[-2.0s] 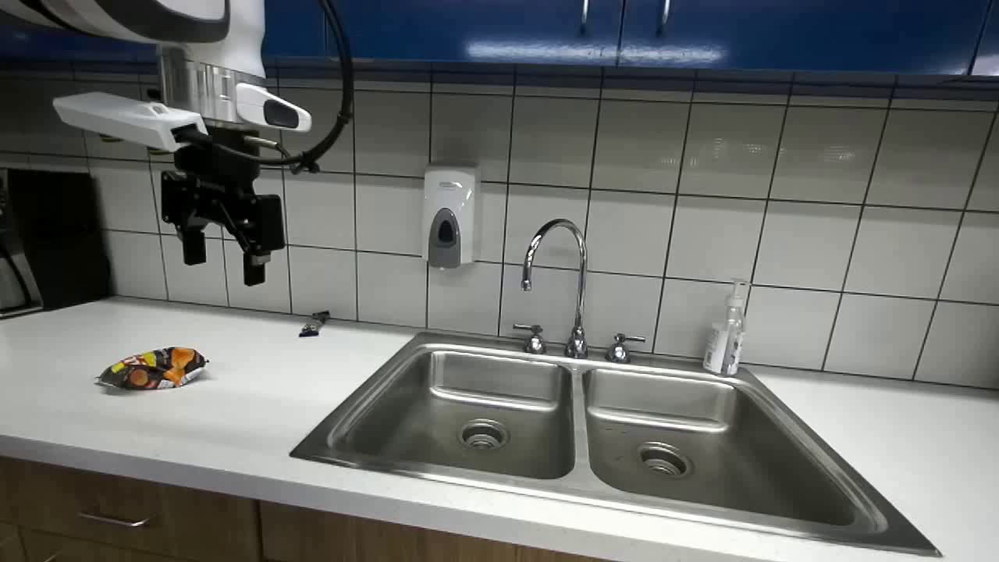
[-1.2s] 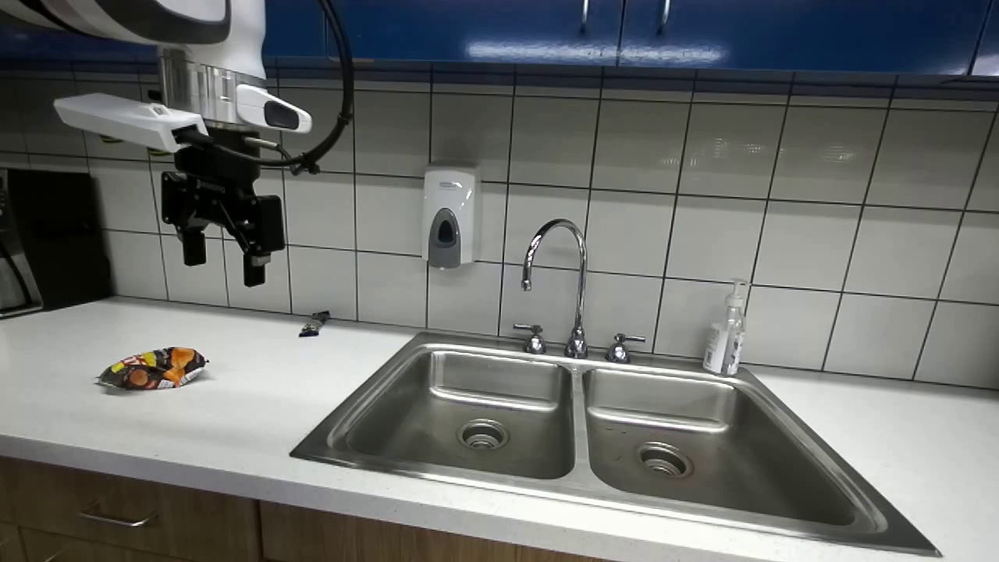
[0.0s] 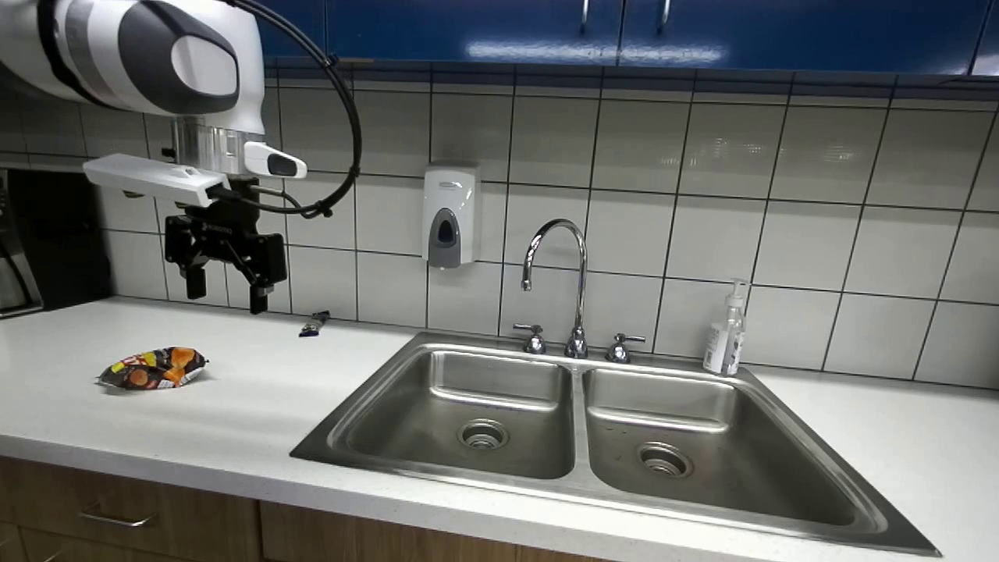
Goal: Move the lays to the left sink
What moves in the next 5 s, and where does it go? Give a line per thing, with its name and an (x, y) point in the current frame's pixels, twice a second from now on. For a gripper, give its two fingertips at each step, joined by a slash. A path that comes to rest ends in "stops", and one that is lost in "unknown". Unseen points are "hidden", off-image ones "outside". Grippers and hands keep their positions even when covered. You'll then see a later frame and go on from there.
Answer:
gripper: (259, 311)/(199, 299) (266, 315)/(209, 306) (279, 319)/(227, 310) (264, 319)/(219, 311) (249, 322)/(210, 314) (245, 329)/(209, 320) (227, 321)/(192, 313) (208, 325)/(172, 318) (191, 332)/(156, 325) (175, 349)/(140, 342) (171, 362)/(136, 355)

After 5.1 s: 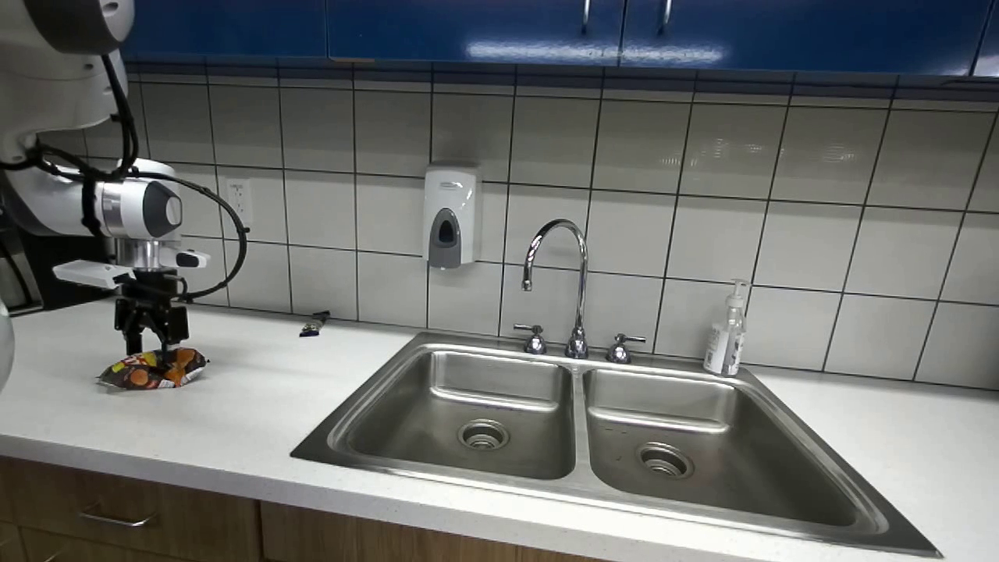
Lay's chip bag: (151, 368) (151, 369) (150, 370) (164, 362) (216, 341) (259, 333) (328, 344) (383, 355) (429, 377) (468, 411) (500, 432)
gripper: (171, 362)/(135, 355) (159, 366)/(140, 362) (150, 364)/(150, 364) (165, 358)/(165, 357) (214, 335)/(214, 335) (256, 328)/(256, 328) (329, 338)/(328, 338) (388, 348)/(387, 348) (429, 367)/(428, 367) (467, 405)/(467, 405) (506, 425)/(506, 425)

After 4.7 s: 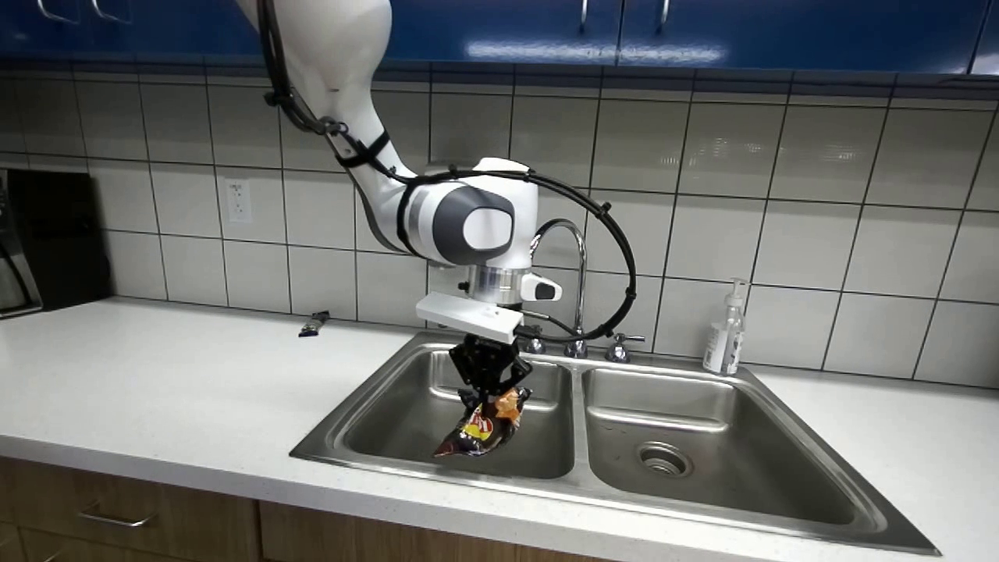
Lay's chip bag: (485, 425) (513, 438) (498, 428) (491, 435) (488, 448) (486, 458) stops
gripper: (486, 416)/(485, 416) (515, 430)/(514, 430) (502, 417)/(502, 417) (486, 429)/(485, 428) (483, 442)/(482, 442) (483, 453)/(482, 453) (486, 456)/(479, 453) (504, 452)/(469, 441) (498, 391)/(452, 382) (454, 364)/(406, 357) (400, 364)/(350, 355)

